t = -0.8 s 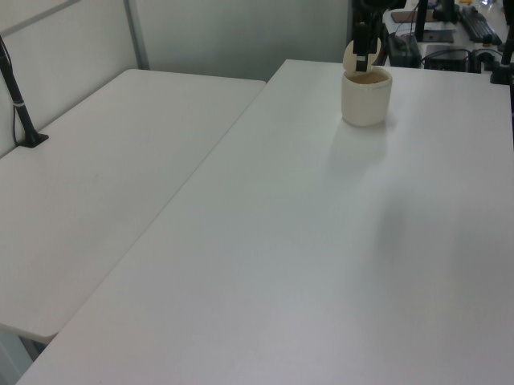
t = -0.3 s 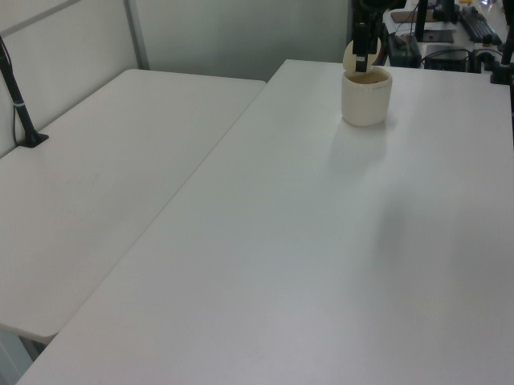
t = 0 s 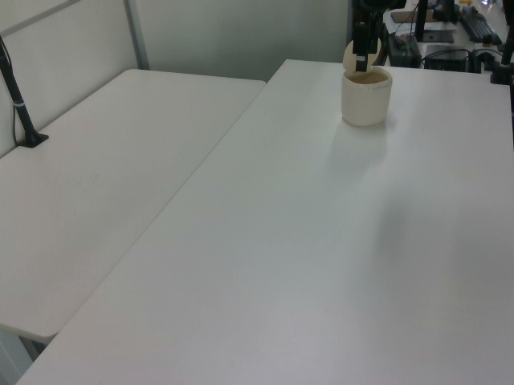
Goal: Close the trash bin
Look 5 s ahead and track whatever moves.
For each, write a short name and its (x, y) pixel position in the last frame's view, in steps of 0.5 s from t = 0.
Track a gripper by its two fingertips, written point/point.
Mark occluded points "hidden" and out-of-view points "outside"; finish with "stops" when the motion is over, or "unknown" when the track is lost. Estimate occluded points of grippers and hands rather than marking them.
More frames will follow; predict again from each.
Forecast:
cream trash bin lid: (361, 55) (361, 55) (361, 55) (361, 55) (361, 55) (361, 55) (361, 55) (361, 55) (363, 56) (365, 67) (367, 73)
gripper: (371, 54)/(361, 70) (371, 56)/(362, 71) (366, 68)/(366, 68) (369, 64)/(368, 64) (373, 31)/(372, 31) (364, 13)/(363, 13) (365, 18)/(365, 18) (361, 34)/(361, 34) (361, 43)/(361, 43) (365, 62)/(365, 62) (364, 83)/(364, 83)

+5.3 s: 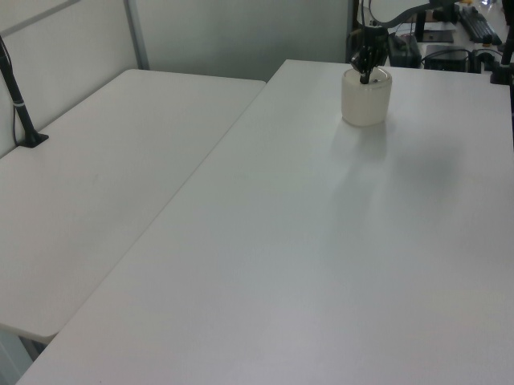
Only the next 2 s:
gripper: (364, 83)/(364, 83) (355, 78)/(355, 78) (348, 77)/(348, 77) (353, 76)/(349, 81) (368, 59)/(355, 76)

